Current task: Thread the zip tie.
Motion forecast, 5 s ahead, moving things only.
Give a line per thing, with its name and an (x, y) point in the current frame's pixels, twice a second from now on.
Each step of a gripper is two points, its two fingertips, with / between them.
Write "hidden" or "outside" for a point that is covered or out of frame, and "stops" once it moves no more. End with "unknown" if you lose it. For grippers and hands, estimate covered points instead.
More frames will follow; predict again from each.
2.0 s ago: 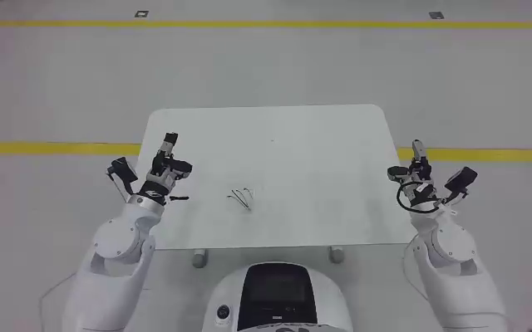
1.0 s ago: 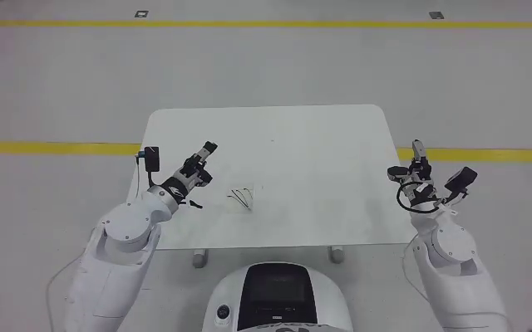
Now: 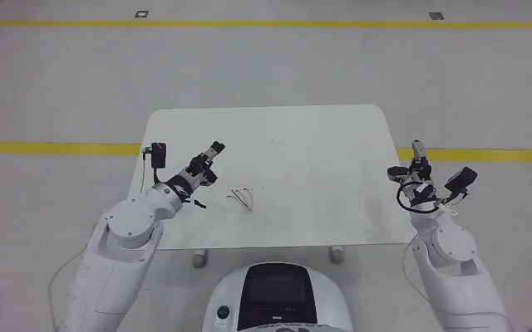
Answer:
robot's left gripper: (209, 173)/(219, 144) (214, 179)/(231, 153) (217, 176)/(248, 161) (218, 175)/(255, 167) (209, 176)/(252, 176) (208, 175)/(252, 178) (213, 180)/(256, 179) (213, 180)/(256, 179) (211, 187)/(250, 176) (218, 189)/(257, 177) (221, 188)/(259, 176)

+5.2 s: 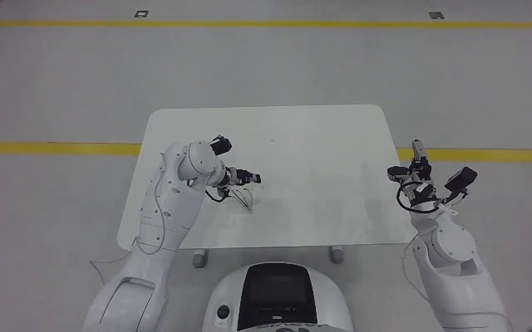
robot's left gripper: (223, 189)/(260, 177) (226, 194)/(263, 181) (225, 195)/(262, 183) (226, 190)/(265, 181) (227, 190)/(266, 182) (227, 188)/(267, 183) (224, 188)/(265, 185) (222, 188)/(263, 185) (220, 189)/(261, 187) (229, 191)/(253, 190) (231, 196)/(247, 195)

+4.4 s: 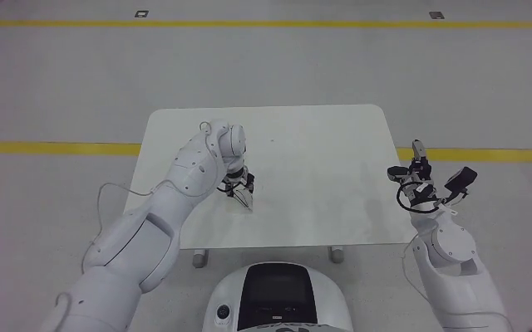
black zip tie: (244, 199) (244, 199) (244, 199) (244, 199) (244, 199) (244, 200) (244, 201) (244, 200) (245, 197) (245, 187) (246, 181)
robot's left gripper: (229, 190)/(254, 189) (232, 194)/(247, 194) (235, 198)/(244, 198) (239, 198)/(246, 197) (240, 198)/(246, 197) (241, 197)/(247, 196) (242, 199)/(244, 199) (243, 194)/(244, 194) (243, 193)/(244, 193) (244, 184)/(244, 184) (246, 179)/(246, 179)

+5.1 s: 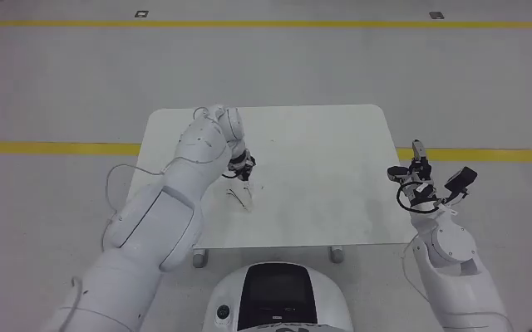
black zip tie: (246, 180) (248, 170) (249, 160) (252, 155) (260, 151) (263, 156) (263, 165) (262, 174) (262, 180) (264, 189) (266, 197)
robot's left gripper: (246, 174)/(247, 174) (248, 154)/(248, 154) (250, 154)/(250, 154) (251, 152)/(251, 152) (259, 147)/(259, 146) (265, 154)/(265, 154) (265, 165)/(265, 165) (264, 172)/(264, 172) (263, 175)/(263, 175) (266, 188)/(266, 188) (268, 194)/(268, 194)
robot's right gripper: (419, 139)/(394, 168) (419, 139)/(394, 168) (419, 139)/(394, 168) (419, 139)/(394, 168) (419, 139)/(394, 168) (419, 139)/(394, 168) (419, 139)/(394, 168) (419, 139)/(394, 168) (419, 139)/(394, 168) (364, 141)/(349, 173) (337, 149)/(325, 182)

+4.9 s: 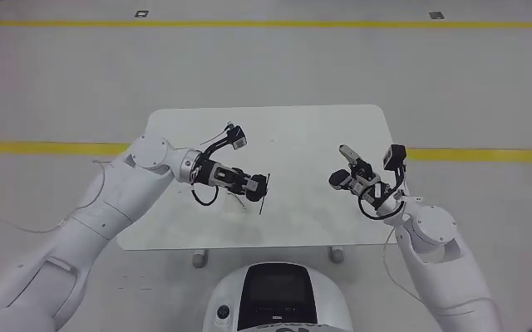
black zip tie: (264, 193) (270, 212) (270, 213) (269, 213) (269, 213) (269, 213) (269, 213) (269, 213) (269, 213) (273, 205) (279, 191)
robot's left gripper: (267, 191)/(267, 191) (273, 210)/(273, 210) (273, 210)/(273, 210) (271, 210)/(271, 210) (271, 210)/(271, 210) (271, 210)/(271, 210) (271, 210)/(271, 210) (271, 210)/(271, 210) (271, 210)/(271, 210) (271, 211)/(271, 209) (265, 212)/(262, 202)
robot's right gripper: (342, 145)/(332, 177) (311, 159)/(299, 196) (309, 158)/(294, 197) (300, 162)/(287, 199) (284, 180)/(279, 197) (276, 190)/(275, 196) (272, 195)/(272, 196) (270, 192)/(270, 197) (270, 193)/(270, 193) (275, 188)/(274, 188) (285, 171)/(285, 171)

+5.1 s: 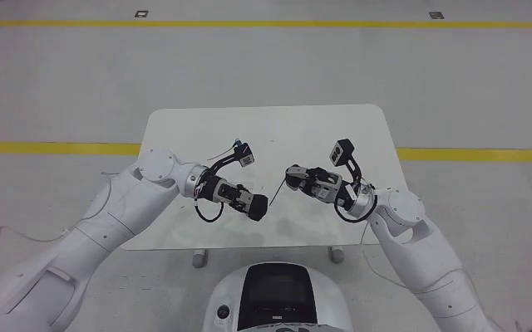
black zip tie: (280, 188) (287, 170) (288, 164) (286, 163) (281, 166) (271, 170) (268, 172) stops
robot's left gripper: (265, 212)/(262, 202) (259, 191)/(244, 177) (258, 180)/(239, 161) (258, 175)/(238, 155) (261, 176)/(239, 153) (262, 178)/(241, 154) (266, 178)/(244, 153) (267, 180)/(248, 155) (268, 179)/(251, 155) (268, 178)/(251, 155) (269, 175)/(259, 160)
robot's right gripper: (286, 170)/(286, 171) (299, 154)/(299, 155) (302, 151)/(302, 151) (302, 152)/(302, 152) (291, 158)/(291, 158) (284, 161)/(284, 161) (281, 162)/(281, 163) (281, 162)/(280, 162) (279, 162)/(279, 162) stops

